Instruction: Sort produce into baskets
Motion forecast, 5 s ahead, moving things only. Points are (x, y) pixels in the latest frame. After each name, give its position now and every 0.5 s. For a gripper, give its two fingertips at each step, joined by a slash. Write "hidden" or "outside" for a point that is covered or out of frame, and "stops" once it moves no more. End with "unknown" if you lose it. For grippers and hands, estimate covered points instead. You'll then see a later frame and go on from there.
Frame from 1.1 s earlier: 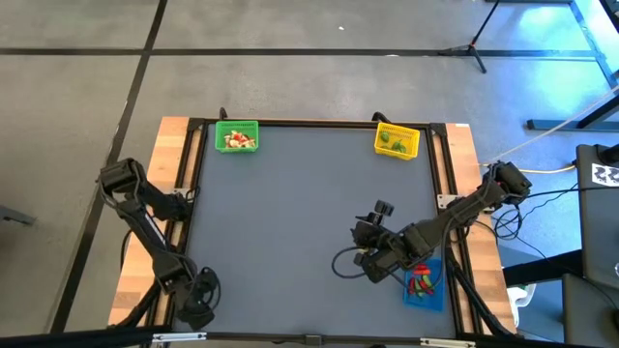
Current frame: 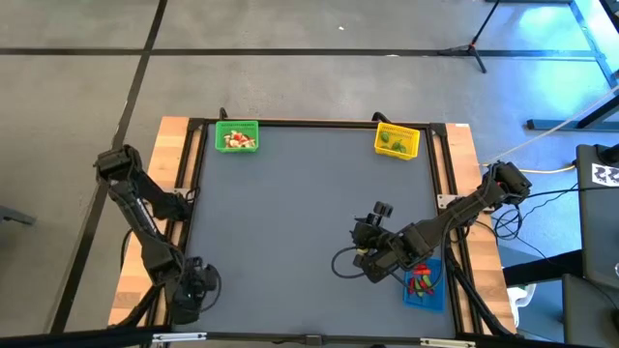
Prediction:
red chili pepper: hidden (199, 298) (210, 297) (246, 284) (280, 259) (287, 249) (296, 250) (327, 252) hidden hidden (418, 276)
robot's left gripper: (201, 295)/(200, 306) (194, 292)/(192, 302) (204, 296)/(204, 298) (245, 289)/(245, 291) (280, 260)/(280, 263) (288, 251)/(288, 253) (287, 252)/(287, 258) (288, 250)/(287, 258) (288, 245)/(288, 254) (290, 241)/(290, 250) (292, 232)/(292, 239)
robot's right gripper: (351, 231)/(356, 220) (351, 231)/(356, 219) (345, 237)/(350, 226) (330, 251)/(333, 238) (300, 262)/(300, 248) (290, 259)/(290, 250) (289, 251)/(289, 249) (337, 254)/(337, 253) (410, 267)/(410, 266) (426, 278)/(427, 276) (401, 273)/(403, 263)

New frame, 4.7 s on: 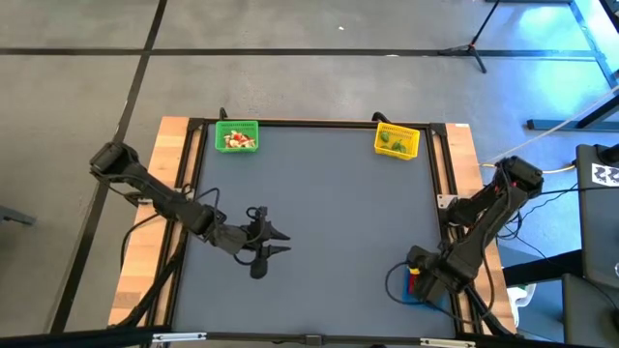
robot's left gripper: (290, 240)/(290, 249) (295, 225)/(294, 226) (285, 193)/(285, 193) (271, 183)/(271, 183) (267, 184)/(267, 184) (261, 188)/(261, 188) (249, 190)/(249, 190) stops
robot's right gripper: (426, 279)/(431, 272) (373, 258)/(373, 251) (355, 219)/(355, 217) (365, 195)/(365, 193) (382, 192)/(382, 191) (388, 190)/(388, 188) stops

